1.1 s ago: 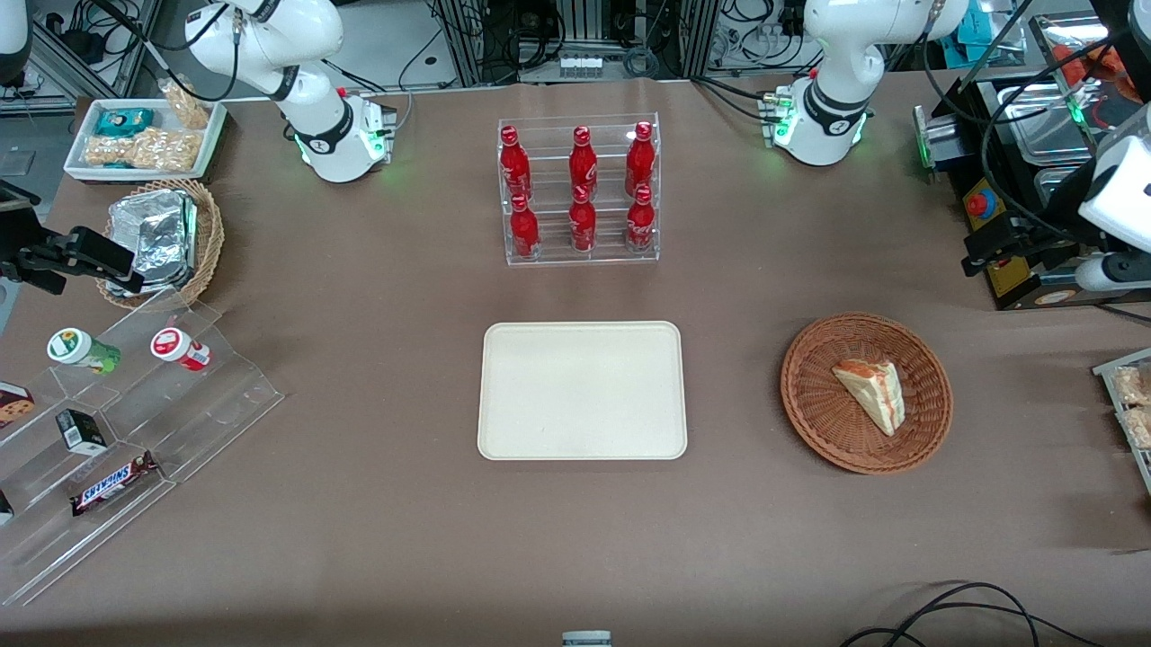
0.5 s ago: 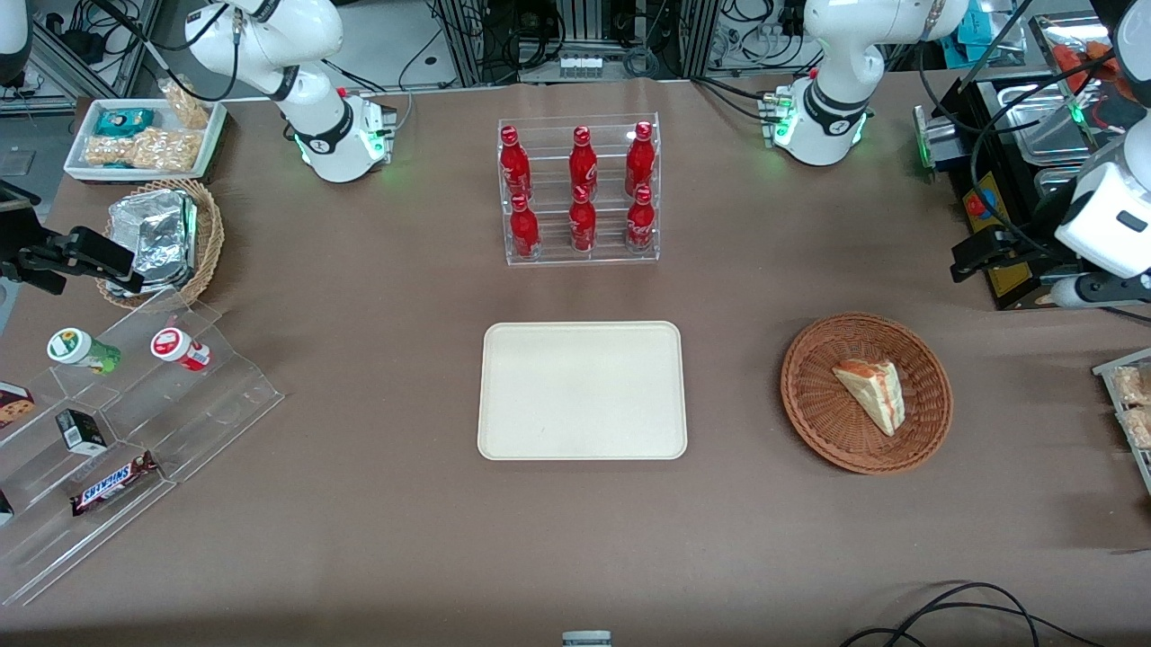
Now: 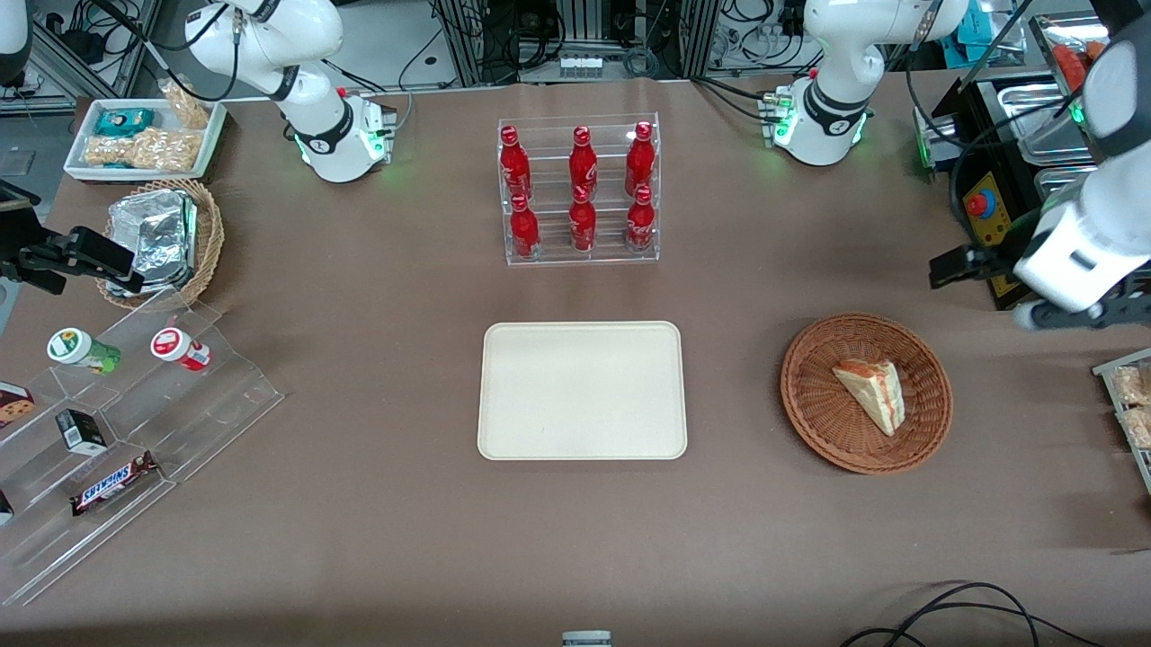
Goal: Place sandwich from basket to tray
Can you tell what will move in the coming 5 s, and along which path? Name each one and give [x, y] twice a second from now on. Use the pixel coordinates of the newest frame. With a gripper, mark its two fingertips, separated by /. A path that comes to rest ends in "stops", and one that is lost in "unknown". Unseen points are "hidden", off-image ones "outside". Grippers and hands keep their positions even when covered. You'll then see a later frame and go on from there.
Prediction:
triangular sandwich: [872, 392] [872, 392] [872, 392] [851, 394] [790, 402] [728, 409] [625, 408] [585, 397] stops
gripper: [934, 282]/[1003, 276] [890, 352]/[947, 342] [876, 389]/[909, 351] [863, 396]/[884, 368] [867, 368]/[875, 359] [748, 381]/[755, 378] [626, 385]/[633, 384] [579, 377]/[586, 375] [562, 379]/[600, 370] [652, 345]/[709, 324] [785, 344]/[844, 324]

